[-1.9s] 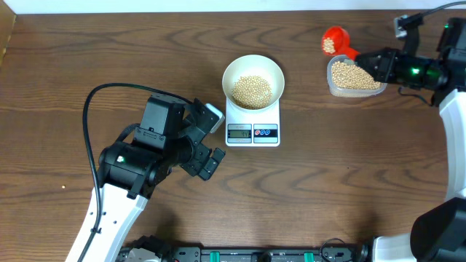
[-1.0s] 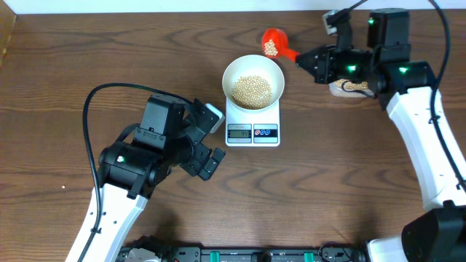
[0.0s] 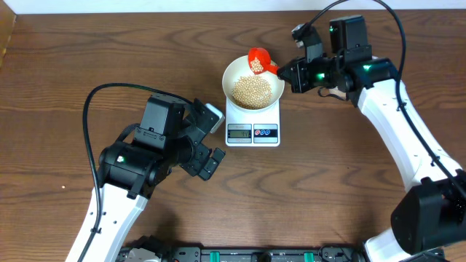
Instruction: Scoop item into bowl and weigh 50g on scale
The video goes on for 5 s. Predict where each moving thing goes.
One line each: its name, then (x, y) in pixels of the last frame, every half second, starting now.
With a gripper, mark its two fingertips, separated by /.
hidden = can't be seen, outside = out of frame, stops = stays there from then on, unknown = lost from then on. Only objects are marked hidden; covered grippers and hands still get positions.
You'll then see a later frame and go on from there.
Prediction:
robot's right gripper: (278, 73)/(278, 73) (276, 78)/(276, 78) (277, 78)/(277, 78) (278, 78)/(278, 78) (274, 80)/(274, 80) stops

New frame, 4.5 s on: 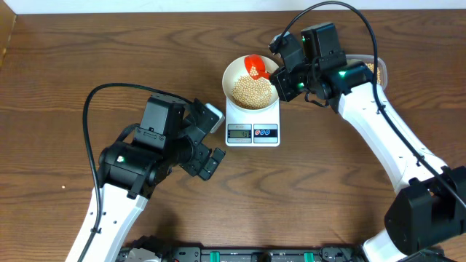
red plastic scoop: (259, 68) (259, 68) (260, 68) (260, 68) (259, 67) (259, 67) (260, 66) (260, 65) (256, 66) (257, 64) (295, 49)
robot's right gripper: (271, 79)/(271, 79) (273, 78)/(273, 78) (273, 78)/(273, 78) (273, 78)/(273, 78) (273, 77)/(273, 77) (273, 77)/(273, 77) (274, 76)/(274, 76) (274, 75)/(274, 75) (270, 76)/(270, 76) (270, 75)/(270, 75) (281, 69)/(281, 69)

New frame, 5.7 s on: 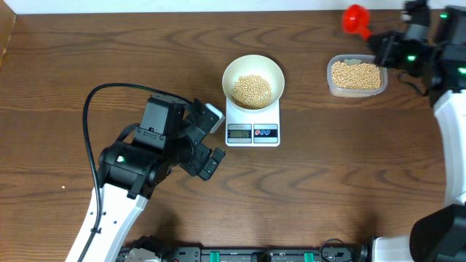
red plastic scoop: (360, 24) (391, 43) (384, 58) (370, 67) (369, 79) (370, 82) (364, 82) stops
robot's right gripper: (369, 40)/(369, 40) (403, 61)/(403, 61) (379, 54)/(379, 54) (374, 67)/(374, 67) (370, 59)/(376, 77) (377, 69)/(386, 96) (374, 73)/(386, 101) (401, 62)/(427, 92) (399, 95)/(431, 124) (402, 88)/(451, 102) (383, 121)/(430, 126)

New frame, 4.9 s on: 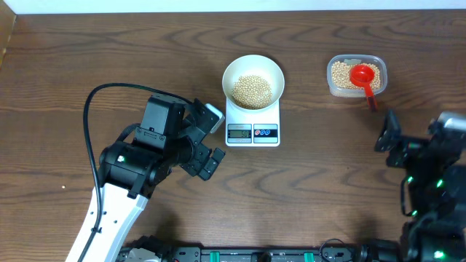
robot's left gripper: (192, 131)/(223, 154) (192, 131)/(223, 154) (192, 131)/(223, 154) (192, 131)/(223, 154) (192, 131)/(223, 154) (192, 131)/(223, 154) (192, 131)/(223, 154) (192, 130)/(223, 154) (153, 119)/(195, 142) (111, 140)/(161, 147) (114, 142)/(158, 143)
robot's right gripper: (387, 113)/(434, 119) (367, 139)/(412, 141) (355, 147)/(398, 147) stops

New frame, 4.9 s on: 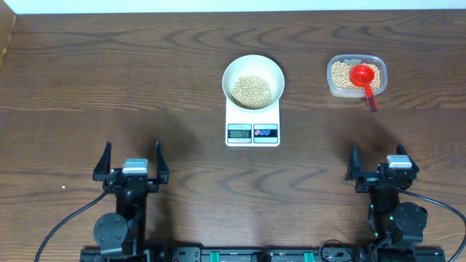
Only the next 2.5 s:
robot's left gripper: (112, 142)/(157, 143) (122, 146)/(163, 147) stops

